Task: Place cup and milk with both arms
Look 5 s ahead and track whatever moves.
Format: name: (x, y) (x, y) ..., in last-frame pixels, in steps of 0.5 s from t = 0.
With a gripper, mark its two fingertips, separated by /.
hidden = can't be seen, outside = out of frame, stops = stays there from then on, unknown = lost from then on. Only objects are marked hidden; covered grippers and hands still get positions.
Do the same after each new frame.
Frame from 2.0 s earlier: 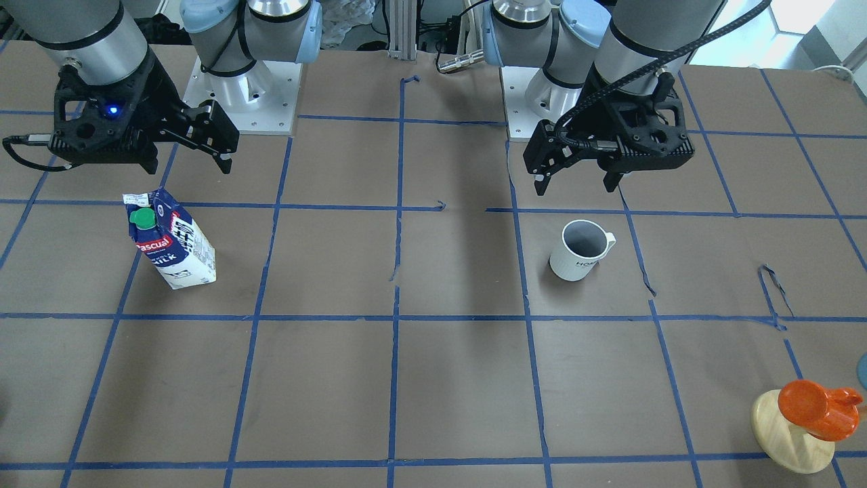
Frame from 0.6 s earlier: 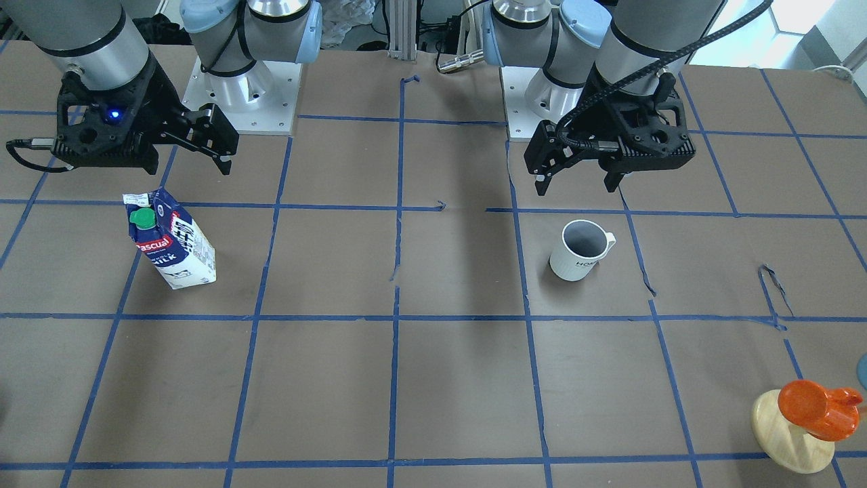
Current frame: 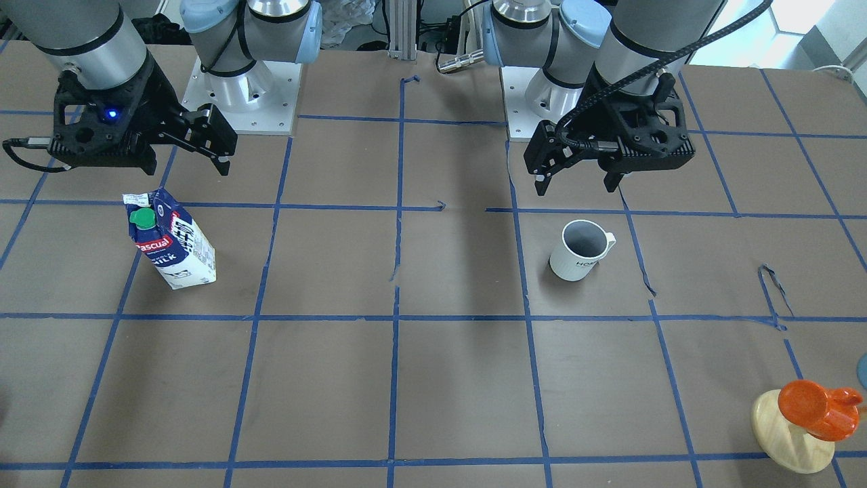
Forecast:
white mug: (580, 251) (580, 251) (580, 251) (580, 251) (580, 251) (580, 251) (581, 252) (582, 254) (524, 286) (448, 327) (403, 351)
robot's left gripper: (604, 188)/(541, 191) (603, 188)/(541, 191) (597, 189)/(535, 192) (584, 188)/(526, 191) (584, 219)/(533, 221) (589, 233)/(544, 236) (568, 238)/(550, 239) (565, 245)/(563, 245) (518, 271)/(516, 271) (426, 315)/(424, 315) (366, 338)/(364, 338)
robot's right gripper: (222, 168)/(154, 166) (217, 168)/(148, 166) (207, 168)/(137, 164) (164, 177)/(92, 172) (141, 197)/(72, 201) (162, 202)/(99, 208) (171, 213)/(110, 221) (177, 214)/(118, 222) (176, 206)/(126, 213) (172, 208)/(129, 213) (157, 213)/(133, 215)

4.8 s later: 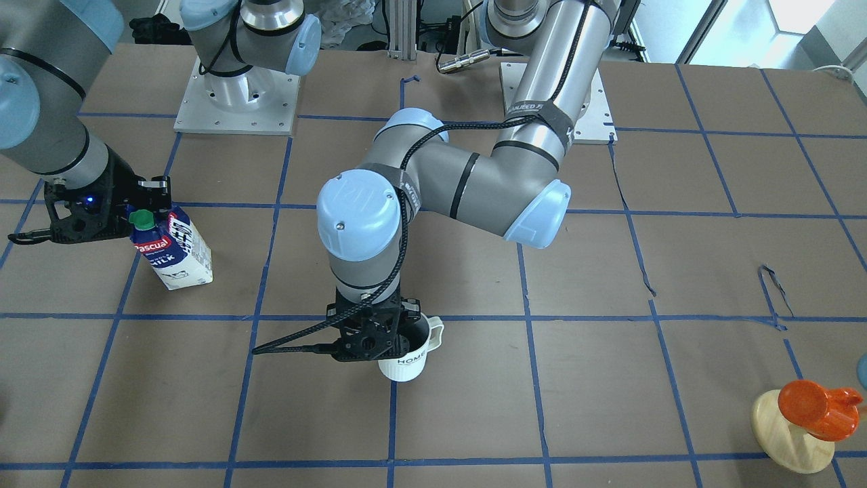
blue and white milk carton: (171, 244) (165, 253) (159, 262) (161, 274) (220, 311) (280, 340) (306, 352) (323, 359) (328, 361) stops
white mug: (406, 350) (400, 352) (393, 354) stops
robot's left gripper: (383, 332)/(381, 332) (365, 340)/(361, 340) (390, 341)/(355, 342) (454, 306)/(392, 307) (531, 228)/(468, 227) (575, 200)/(513, 199) (586, 189)/(524, 190) (597, 195)/(535, 195) stops
robot's right gripper: (164, 211)/(134, 214) (149, 214)/(126, 217) (147, 223)/(124, 225) (154, 245)/(130, 246) (217, 276)/(193, 274) (284, 306)/(261, 304) (307, 321)/(284, 319) (323, 325)/(301, 323) (325, 325)/(302, 324) (334, 328)/(308, 327) (343, 325)/(286, 324)

